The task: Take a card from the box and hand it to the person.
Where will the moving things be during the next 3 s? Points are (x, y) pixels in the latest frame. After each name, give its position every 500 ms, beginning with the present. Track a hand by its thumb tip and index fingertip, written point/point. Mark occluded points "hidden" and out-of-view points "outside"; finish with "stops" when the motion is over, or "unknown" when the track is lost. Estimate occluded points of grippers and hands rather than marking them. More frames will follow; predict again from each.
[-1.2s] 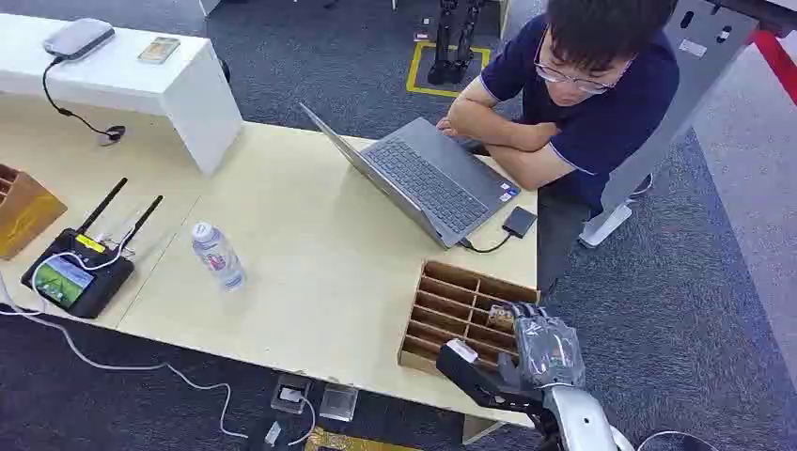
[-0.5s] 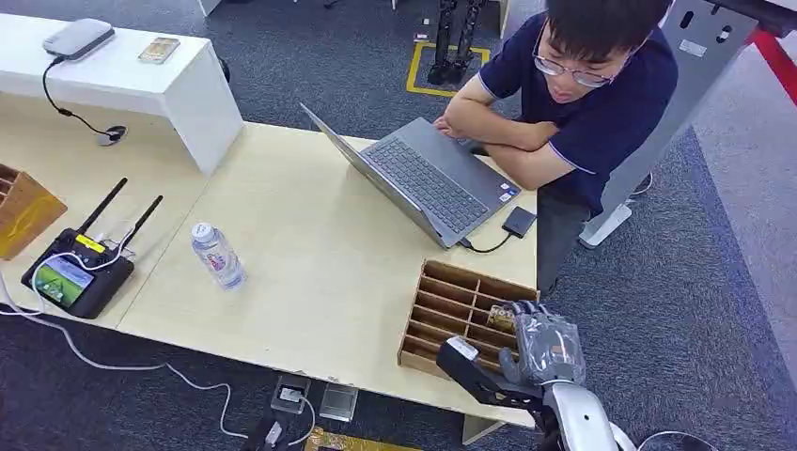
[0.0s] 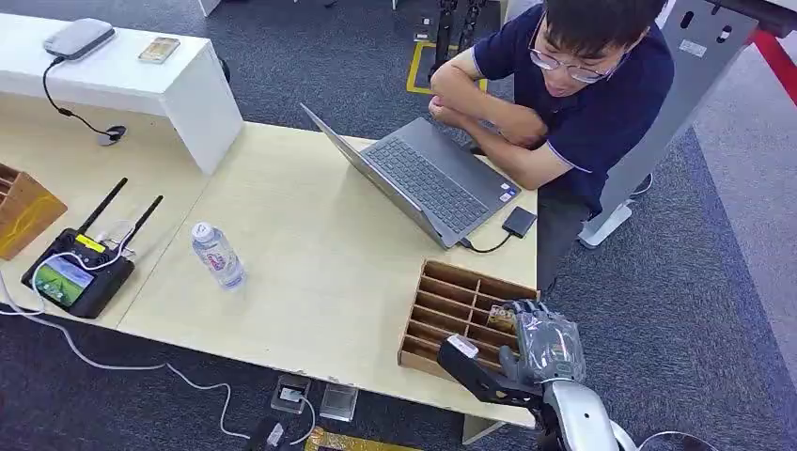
five-fingered robot hand: (504, 348)/(507, 304) (504, 346)/(507, 303) (505, 344)/(506, 303) (506, 343)/(508, 305) (508, 338)/(509, 308) (509, 332)/(509, 312) (509, 330)/(508, 316)
human hand on the left: (440, 96)/(430, 103) (435, 82)/(425, 85) (447, 70)/(435, 77) (479, 51)/(460, 60) (501, 33)/(478, 44) (519, 30)/(496, 38) (543, 75)/(524, 65)
human hand on the right: (537, 115)/(545, 131) (526, 117)/(537, 135) (530, 111)/(542, 131) (560, 91)/(567, 113) (588, 70)/(596, 91) (607, 64)/(617, 85) (600, 115)/(606, 143)

